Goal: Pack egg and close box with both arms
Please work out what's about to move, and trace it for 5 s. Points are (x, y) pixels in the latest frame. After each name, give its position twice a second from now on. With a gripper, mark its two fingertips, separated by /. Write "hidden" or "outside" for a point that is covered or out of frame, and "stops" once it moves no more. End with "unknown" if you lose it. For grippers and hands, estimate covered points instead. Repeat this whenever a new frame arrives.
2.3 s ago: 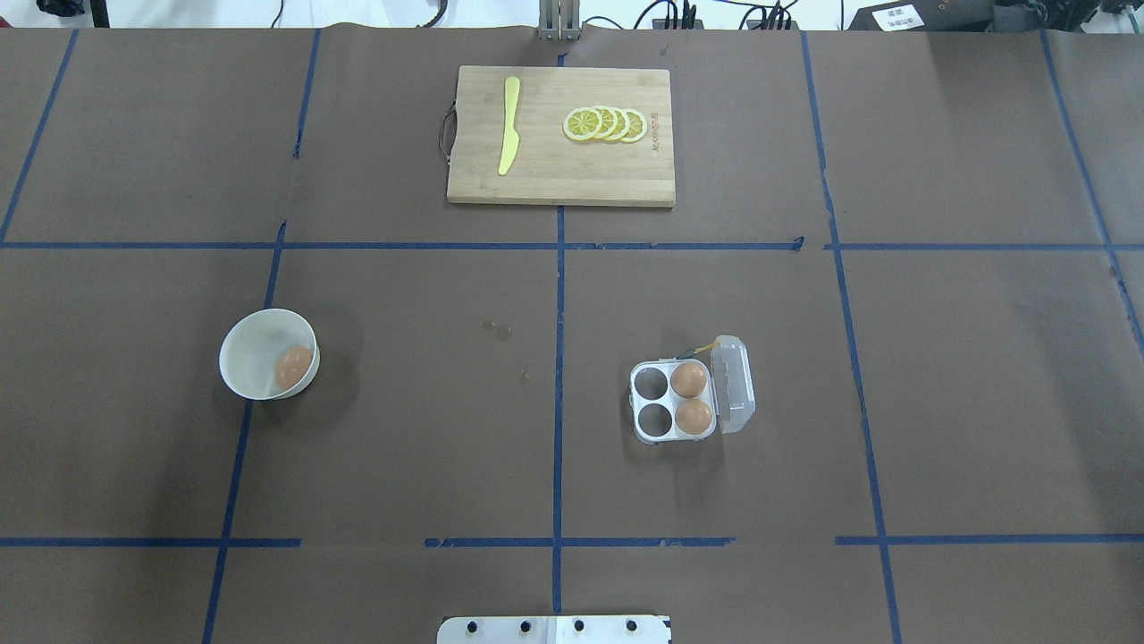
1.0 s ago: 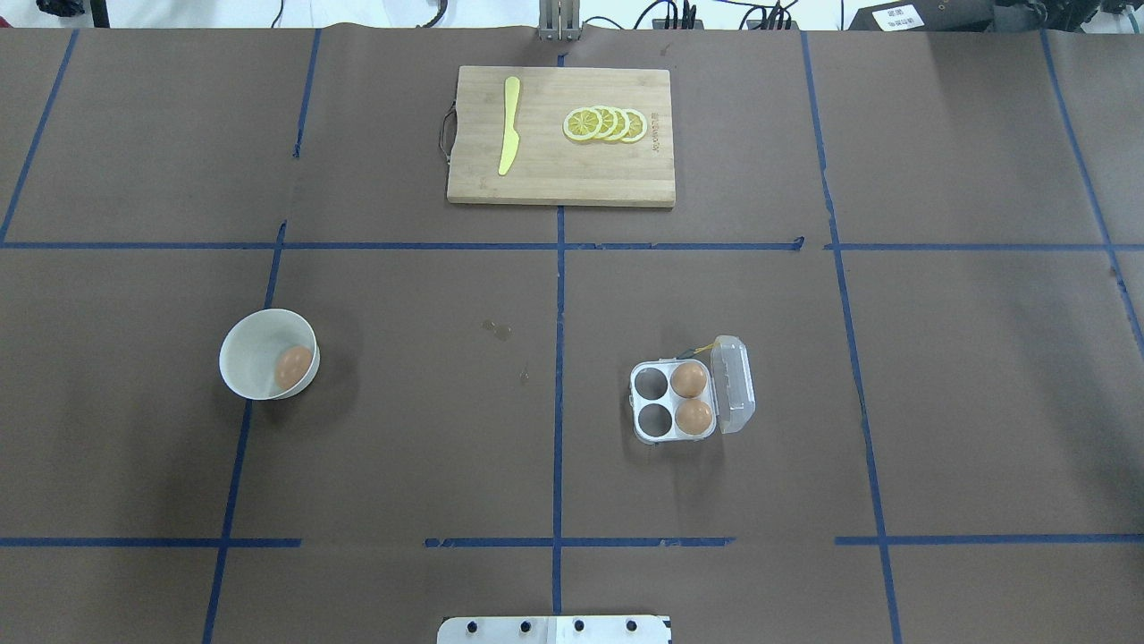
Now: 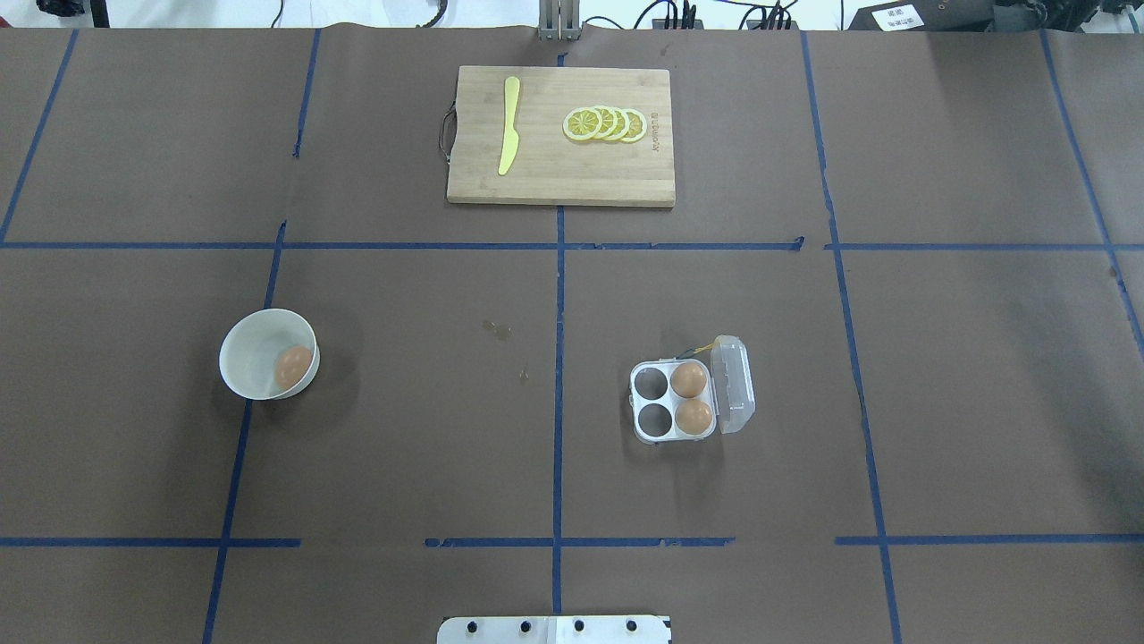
robot's left gripper: outside outside/(44, 213) (135, 264)/(192, 279) (191, 306)/(254, 317) (227, 326)/(283, 332) (257, 345)/(311, 353) (254, 344)/(307, 354) (250, 346)/(302, 357) stops

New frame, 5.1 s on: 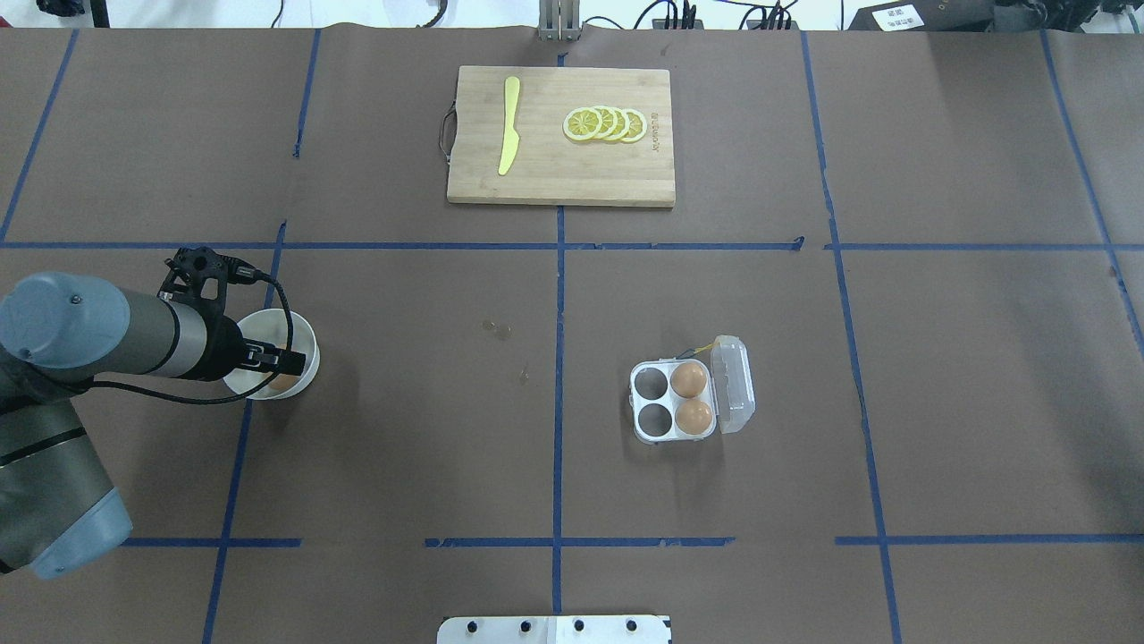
brown egg: (286, 367) (282, 364) (278, 360) (277, 358) (283, 336) (292, 306) (325, 270) (428, 238) (532, 280) (603, 337) (636, 367)
robot's left gripper: (253, 353)/(302, 364) (255, 354)/(300, 364) (258, 357)/(300, 367) (261, 360)/(297, 368) (266, 360)/(296, 367) (267, 331)/(296, 342) (315, 266)/(343, 281) (432, 228)/(456, 247) (535, 282)/(560, 305) (597, 323)/(620, 352) (640, 356)/(663, 385)

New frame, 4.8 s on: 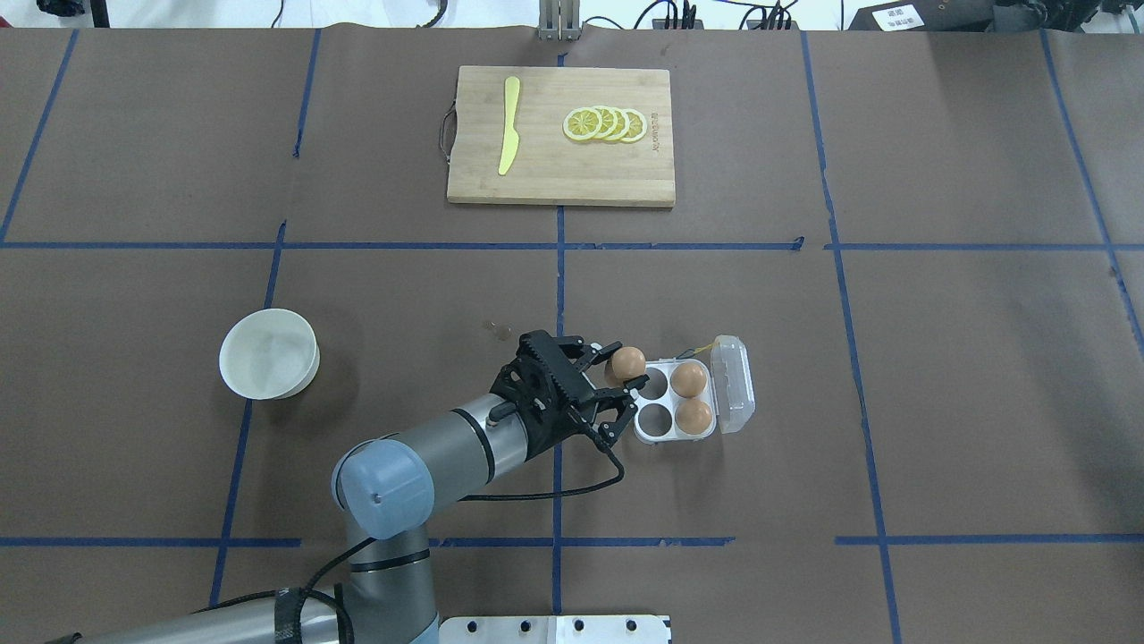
brown egg: (626, 363) (649, 372) (661, 383) (665, 393) (662, 403) (658, 412) stops
robot's left gripper: (623, 349)/(646, 378) (650, 359)/(673, 388) (657, 363)/(680, 393) (662, 377)/(683, 407) (665, 389)/(686, 420) (667, 395)/(691, 432) (667, 394)/(696, 437) (672, 367)/(704, 417) (612, 342)/(661, 396) (486, 292)/(548, 320) (298, 193)/(373, 217)

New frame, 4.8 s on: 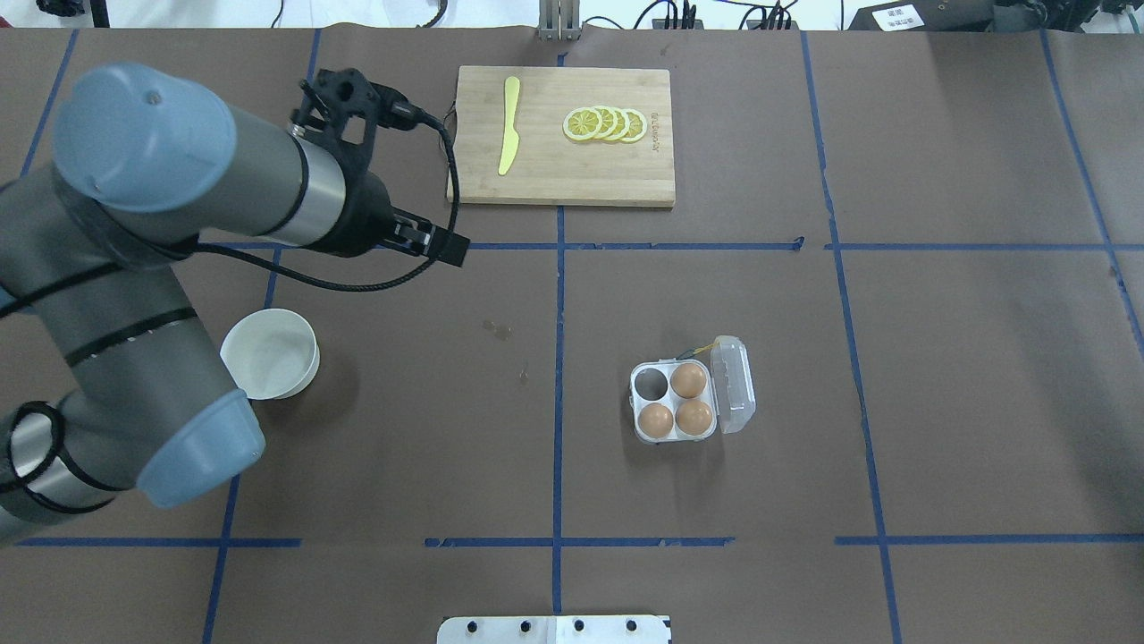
robot's left gripper: (388, 227)/(458, 252) (180, 194)/(261, 210) outside/(42, 169) outside outside outside outside outside outside outside outside
robot's right gripper: outside outside outside outside (1045, 287)/(1111, 281) (909, 349)/(971, 344) (765, 381)/(829, 382) (659, 377)/(724, 381) (683, 349)/(750, 358) (783, 279)/(853, 282) (1000, 241)/(1072, 225)

